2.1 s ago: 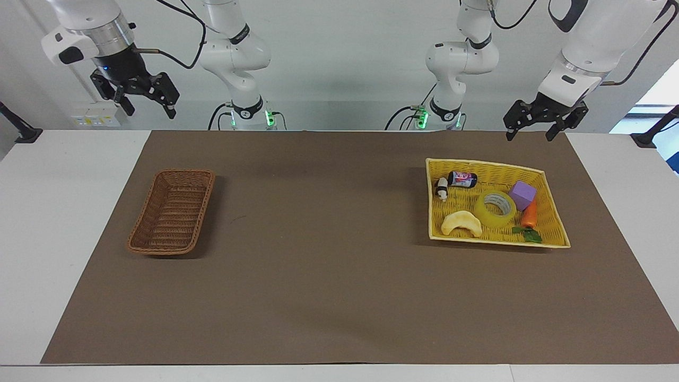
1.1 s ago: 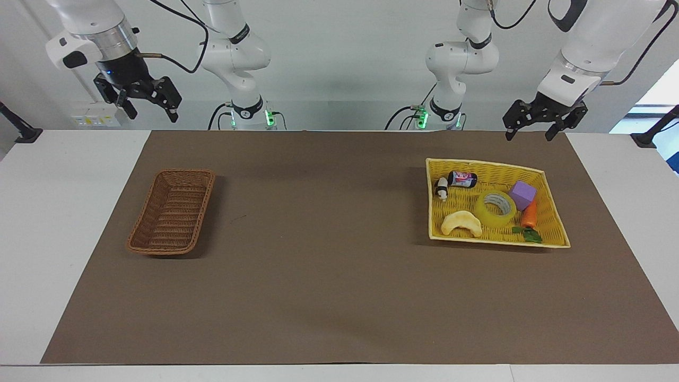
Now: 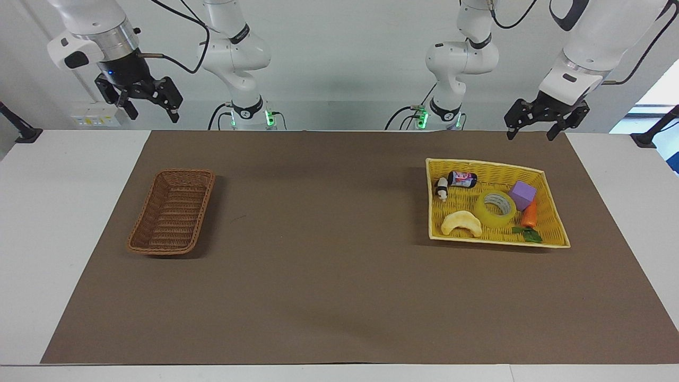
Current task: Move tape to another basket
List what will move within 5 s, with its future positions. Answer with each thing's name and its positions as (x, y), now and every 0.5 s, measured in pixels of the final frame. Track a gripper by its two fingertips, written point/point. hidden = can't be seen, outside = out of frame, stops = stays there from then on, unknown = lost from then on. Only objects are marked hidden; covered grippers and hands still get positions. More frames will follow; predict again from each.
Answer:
yellow tape roll: (494, 208) (494, 208) (494, 208) (494, 208) (494, 208) (494, 208) (494, 208) (498, 206) (499, 190) (462, 173) (404, 162)
robot's left gripper: (512, 137)/(549, 137) (513, 136)/(551, 138) (525, 142)/(562, 150) (518, 168)/(552, 175) (512, 185)/(543, 190) (503, 207)/(525, 210) (501, 214)/(513, 216) (505, 214)/(512, 215) (517, 191)/(524, 192) (470, 180)/(477, 181) (410, 168)/(417, 171)
robot's right gripper: (136, 116)/(175, 119) (136, 116)/(175, 119) (136, 116)/(175, 119) (136, 116)/(175, 119) (136, 116)/(175, 119) (136, 116)/(175, 119) (136, 116)/(175, 119) (136, 116)/(175, 119) (136, 116)/(175, 119) (171, 136)/(209, 136) (239, 152)/(272, 149)

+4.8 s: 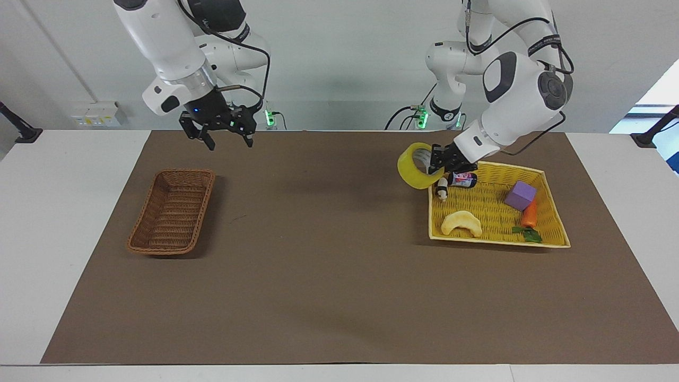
yellow tape roll: (420, 166) (371, 156) (330, 151) (326, 154) (323, 158) (311, 161) (265, 168) (201, 177) (178, 194) (175, 204) (176, 209)
robot's left gripper: (429, 172)/(435, 174) (378, 164)/(384, 167) (337, 159)/(342, 162) (333, 163)/(338, 166) (330, 163)/(335, 166) (329, 153)/(347, 164) (390, 160)/(415, 169) (475, 166)/(503, 170) (508, 153)/(543, 155) (521, 143)/(558, 145) (521, 144)/(558, 146)
robot's right gripper: (216, 147)/(251, 144) (272, 159)/(300, 156) (303, 164)/(329, 160) (304, 155)/(328, 149) (311, 155)/(326, 151) (306, 160)/(316, 158) (261, 172)/(261, 172) (186, 177)/(186, 177) (166, 197)/(166, 197) (170, 207)/(170, 207) (171, 210)/(174, 210)

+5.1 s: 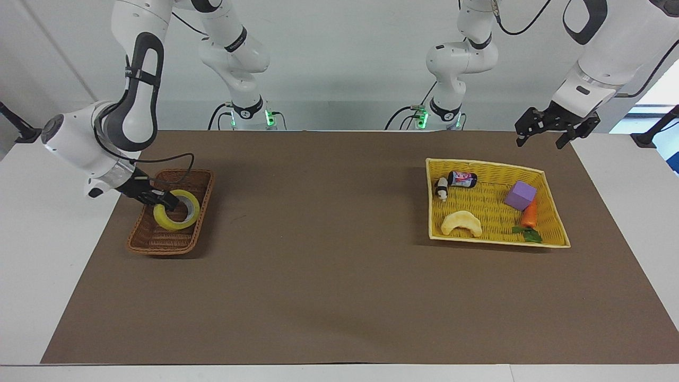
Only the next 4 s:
robot's right gripper: (170, 210)/(176, 211) (158, 208)/(179, 210) (140, 214)/(167, 215) (134, 202)/(167, 205) (131, 135)/(169, 139) (131, 120)/(168, 124) (134, 123)/(171, 126) (131, 111)/(170, 115) (132, 116)/(170, 119)

